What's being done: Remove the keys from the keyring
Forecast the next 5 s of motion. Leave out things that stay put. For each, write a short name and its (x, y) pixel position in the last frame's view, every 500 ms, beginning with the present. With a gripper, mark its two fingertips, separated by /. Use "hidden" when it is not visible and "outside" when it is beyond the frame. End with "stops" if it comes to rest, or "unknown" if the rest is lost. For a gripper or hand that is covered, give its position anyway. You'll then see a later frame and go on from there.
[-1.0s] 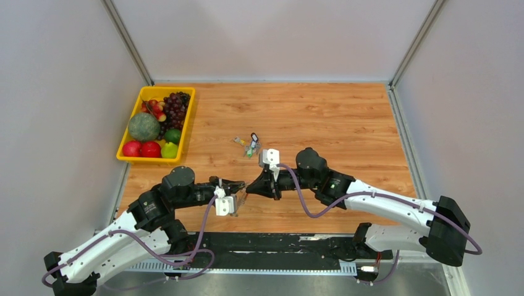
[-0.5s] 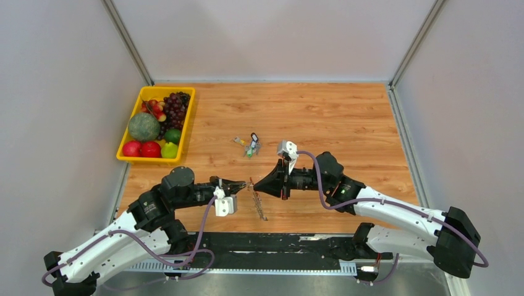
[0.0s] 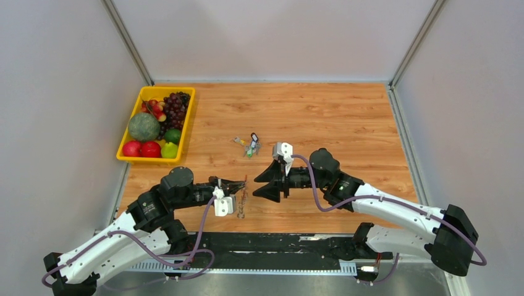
grey metal keyring with red handle: (243, 197) (246, 199) (246, 207) (253, 204) (258, 193) (273, 181) (288, 171) (298, 168) (292, 166) stops
robot's left gripper: (244, 185)/(244, 185) (244, 185)/(244, 185) (244, 185)/(244, 185) (244, 185)/(244, 185) (244, 185)/(244, 185) (246, 182)/(246, 182) (256, 155)/(256, 155) (247, 148)/(255, 150) (235, 134)/(254, 139) (210, 142)/(232, 142) (181, 148)/(206, 146)
robot's right gripper: (252, 193)/(254, 181) (246, 193)/(247, 184) (245, 190)/(245, 190) (251, 187)/(251, 187) (259, 178)/(259, 178) (278, 160)/(278, 160) (297, 153)/(297, 153) (304, 154)/(304, 154) (297, 151)/(297, 151) (297, 131)/(317, 130) (330, 138)/(356, 138)

